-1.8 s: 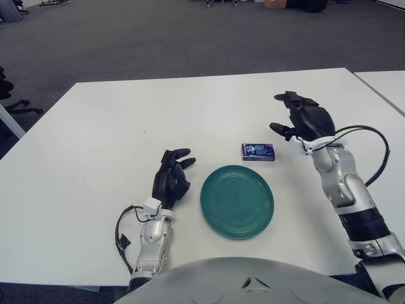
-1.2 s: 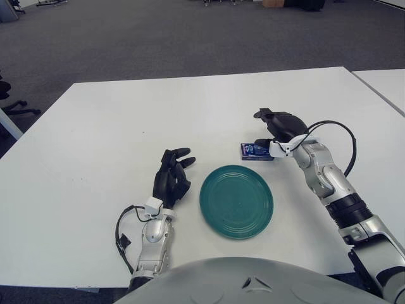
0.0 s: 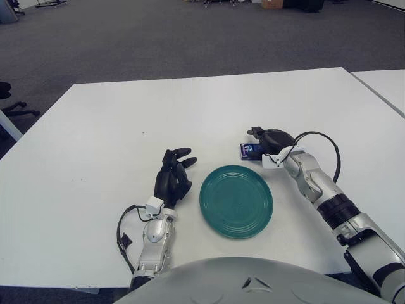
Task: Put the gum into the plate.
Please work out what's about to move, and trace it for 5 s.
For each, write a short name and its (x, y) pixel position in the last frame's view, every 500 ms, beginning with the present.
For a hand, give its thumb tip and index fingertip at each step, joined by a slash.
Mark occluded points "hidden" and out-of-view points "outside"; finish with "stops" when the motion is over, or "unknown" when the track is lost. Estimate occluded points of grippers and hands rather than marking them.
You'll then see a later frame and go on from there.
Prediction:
blue and pink gum pack: (257, 151) (257, 151) (257, 151) (258, 151) (255, 149) (252, 147) (243, 141) (236, 136) (233, 136) (230, 135) (226, 129)
right robot hand: (248, 154)/(247, 132) (248, 153)/(247, 133) (249, 153)/(247, 134) (249, 153)/(247, 134) (249, 150)/(246, 130) (248, 149)/(246, 128) (248, 151)/(247, 129) (249, 152)/(247, 129) (251, 158)/(246, 131) (252, 161)/(244, 132) (251, 157)/(245, 130)

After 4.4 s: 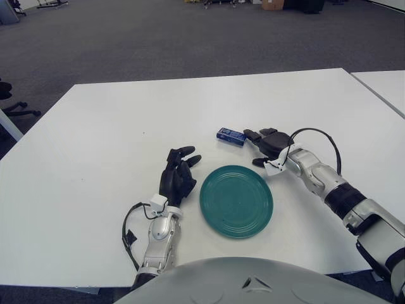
blue and pink gum pack: (231, 137) (227, 130) (223, 123) stops
right robot hand: (252, 162)/(244, 132) (251, 158)/(245, 130) (250, 153)/(245, 128) (251, 150)/(248, 126) (254, 147)/(252, 124) (252, 142)/(252, 119) (248, 136)/(248, 113) (242, 130)/(244, 108) (233, 130)/(235, 108) (227, 132)/(229, 110) (224, 137)/(225, 115)

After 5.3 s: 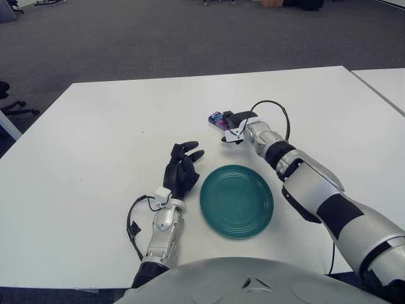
blue and pink gum pack: (222, 122) (222, 122) (223, 124) (232, 129) (241, 135) (250, 141) (263, 151) (272, 158) (273, 158) (273, 160) (272, 162)
right robot hand: (221, 139)/(223, 117) (222, 141)/(223, 118) (225, 143)/(224, 120) (238, 149)/(233, 125) (250, 155)/(242, 130) (263, 162)/(251, 137) (279, 172)/(265, 147) (290, 181)/(274, 154) (291, 181)/(275, 154) (292, 160)/(274, 131) (292, 140)/(274, 107)

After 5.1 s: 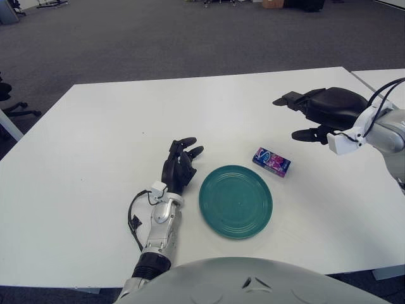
right robot hand: (292, 136)/(273, 103) (282, 144)/(272, 112) (271, 152)/(270, 120) (258, 160)/(270, 127) (255, 165)/(271, 133) (256, 170)/(273, 140) (259, 173)/(276, 145) (261, 172)/(277, 145) stops

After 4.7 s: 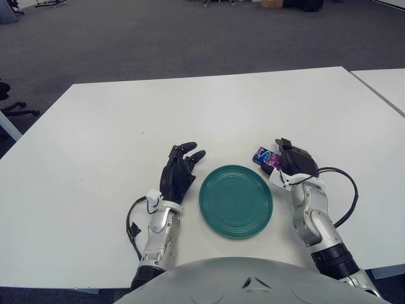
blue and pink gum pack: (271, 162) (271, 162) (272, 162) (272, 162) (274, 161) (275, 160) (275, 158) (275, 154) (274, 151) (271, 143) (263, 141)
left robot hand: (182, 160)/(196, 144) (184, 162)/(198, 146) (187, 164)/(201, 148) (191, 167)/(204, 150) (190, 167)/(202, 150) (190, 167)/(199, 150) (190, 166)/(197, 150) (189, 166)/(195, 150) (189, 166)/(193, 150) (187, 165)/(190, 150) (185, 166)/(187, 150)
right robot hand: (261, 166)/(276, 141) (263, 172)/(276, 145) (267, 176)/(278, 149) (270, 179)/(281, 152) (274, 175)/(284, 153) (277, 174)/(286, 153) (278, 172)/(286, 149) (279, 167)/(285, 144) (280, 163)/(284, 139) (274, 156)/(277, 132) (264, 153)/(267, 128)

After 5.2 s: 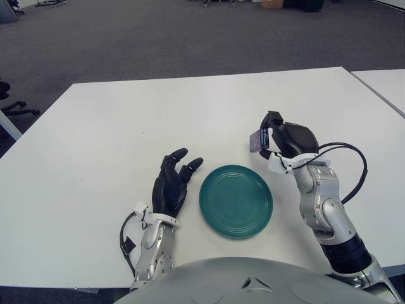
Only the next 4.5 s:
blue and pink gum pack: (259, 141) (255, 141) (245, 148) (243, 155) (240, 163) (244, 174) (247, 185) (239, 190) stops
right robot hand: (260, 153)/(262, 127) (256, 154)/(256, 129) (246, 163)/(245, 135) (245, 171)/(242, 141) (244, 179)/(239, 148) (245, 186)/(238, 151) (245, 193)/(237, 153) (243, 194)/(234, 143) (242, 193)/(235, 140) (243, 181)/(240, 128)

